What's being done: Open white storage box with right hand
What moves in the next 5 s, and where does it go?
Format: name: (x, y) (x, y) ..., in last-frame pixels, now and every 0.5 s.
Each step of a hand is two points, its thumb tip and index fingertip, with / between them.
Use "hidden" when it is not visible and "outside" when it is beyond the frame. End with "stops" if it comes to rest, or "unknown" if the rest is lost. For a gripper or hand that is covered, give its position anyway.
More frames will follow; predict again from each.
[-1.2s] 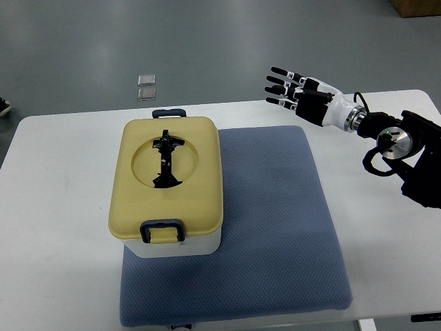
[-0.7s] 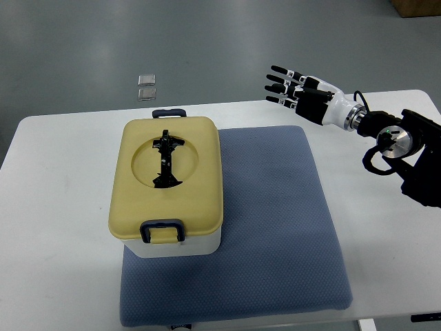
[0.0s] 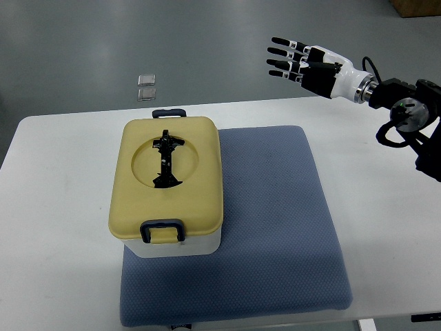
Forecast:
yellow box lid with black handle: (167, 177) (167, 177) (167, 177) (167, 177) (167, 177) (167, 177) (167, 177) (167, 177) (166, 176) (163, 175) (157, 167)
white and black robot hand: (274, 64)/(271, 39) (272, 62)/(265, 24) (229, 95)/(197, 41) (207, 126)/(151, 83) (189, 149)/(123, 122) (181, 159)/(114, 140) (178, 161)/(111, 143) (174, 162)/(116, 149) (169, 157)/(135, 156) (164, 152)/(147, 160) (158, 139)/(141, 146)

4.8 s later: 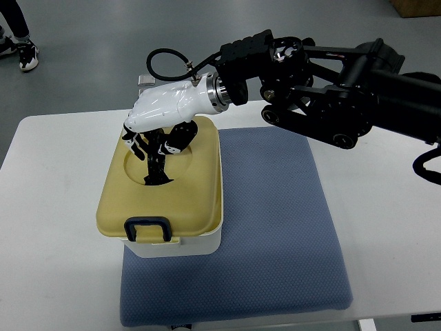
yellow box lid with black handle: (161, 174) (152, 157) (205, 108) (240, 98) (263, 115) (281, 131) (279, 145) (277, 159) (276, 167) stops
white and black robot hand: (160, 151)/(143, 159) (155, 119)/(137, 125) (213, 67)/(193, 72) (250, 61)/(231, 63) (276, 84)/(258, 84) (296, 105)/(277, 101) (293, 119)/(265, 106) (291, 133)/(252, 111) (291, 141)/(248, 113) (283, 130)/(248, 91) (264, 113)/(250, 76)

